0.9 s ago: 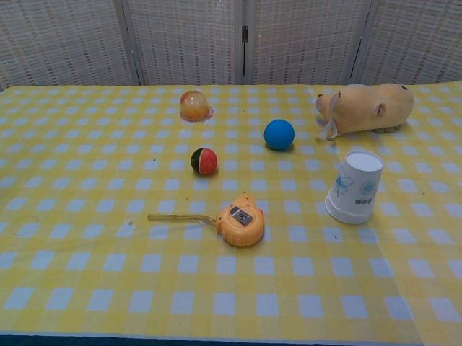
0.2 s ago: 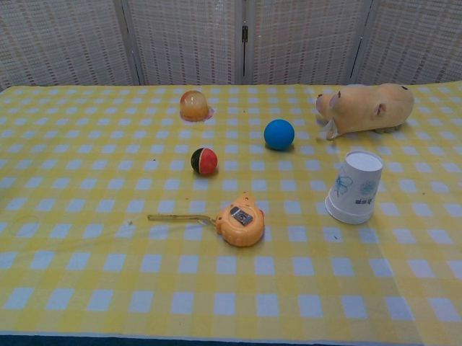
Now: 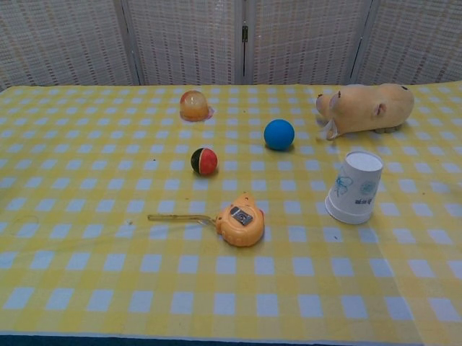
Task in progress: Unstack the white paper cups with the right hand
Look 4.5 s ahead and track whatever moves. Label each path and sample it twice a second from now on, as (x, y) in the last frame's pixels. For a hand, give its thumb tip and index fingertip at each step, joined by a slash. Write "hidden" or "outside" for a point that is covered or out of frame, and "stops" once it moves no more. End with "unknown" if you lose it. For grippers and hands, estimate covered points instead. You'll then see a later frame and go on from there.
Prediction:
white paper cup with blue flowers: (356, 185) (356, 185) (356, 185) (356, 185) (357, 183) (359, 172) (382, 115) (424, 141) (402, 183) (398, 188)
five-fingered robot hand: outside (418, 166)/(370, 124) (396, 176)/(352, 141) (383, 176)/(344, 148) (375, 175)/(343, 156) (380, 164)/(346, 145) (411, 105)/(375, 81) (452, 133)/(417, 110) (424, 177)/(393, 155) (418, 183)/(388, 160)

